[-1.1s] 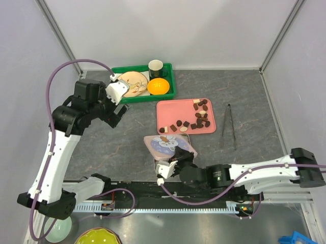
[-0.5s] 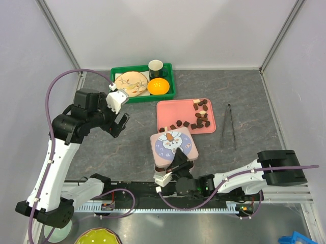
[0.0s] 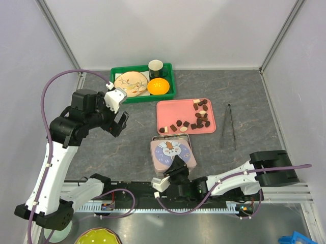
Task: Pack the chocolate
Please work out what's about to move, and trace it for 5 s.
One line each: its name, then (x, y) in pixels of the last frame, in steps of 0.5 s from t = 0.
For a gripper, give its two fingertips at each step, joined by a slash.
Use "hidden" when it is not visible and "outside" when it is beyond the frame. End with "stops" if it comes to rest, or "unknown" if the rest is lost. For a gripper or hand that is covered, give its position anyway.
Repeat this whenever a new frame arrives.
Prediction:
pink tin lid with bunny picture: (173, 155) (174, 161) (173, 163) (172, 164) (172, 164) (172, 164) (172, 164) (172, 164) (161, 165) stops
square metal chocolate tin: (173, 154) (174, 157) (174, 160) (174, 162) (174, 162) (174, 162) (174, 162) (174, 162) (163, 162) stops
robot's left gripper: (110, 112)/(126, 125) (110, 111)/(126, 124) (111, 110)/(126, 123) (112, 109)/(127, 122) (112, 109)/(128, 122) (121, 121)/(133, 133) (133, 139)/(139, 148) (135, 145)/(138, 152) (136, 148)/(138, 153) (133, 152)/(135, 157) (133, 152)/(135, 156)
robot's right gripper: (176, 158)/(175, 155) (174, 171)/(173, 157) (172, 175)/(171, 160) (171, 186)/(168, 167) (174, 192)/(173, 171) (199, 158)/(201, 158) (205, 157)/(205, 157) (196, 163)/(196, 163) (180, 155)/(180, 155) (187, 152)/(187, 152) (180, 191)/(180, 191)

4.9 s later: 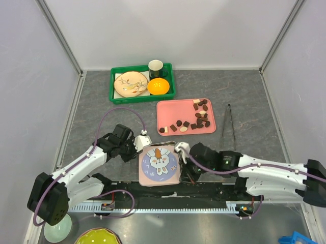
pink tin lid with bunny picture: (159, 165) (159, 165) (159, 160) (159, 155) (159, 153) stops
square metal chocolate tin: (161, 162) (161, 162) (160, 161) (159, 157) (159, 156) stops
robot's left gripper: (133, 153)/(135, 157) (134, 150)/(136, 155) (134, 148)/(136, 153) (134, 144)/(136, 149) (128, 145)/(130, 149) (133, 154)/(135, 159) (138, 148)/(140, 152) (138, 148)/(140, 153) (130, 133)/(137, 142) (126, 130)/(135, 142) (125, 130)/(135, 142)
robot's right gripper: (180, 180)/(180, 180) (177, 198)/(177, 198) (167, 184)/(167, 184) (166, 175)/(166, 175) (175, 145)/(175, 145) (181, 149)/(181, 149) (181, 155)/(181, 155) (180, 154)/(180, 154) (190, 146)/(190, 146) (179, 150)/(179, 150) (182, 153)/(182, 153)

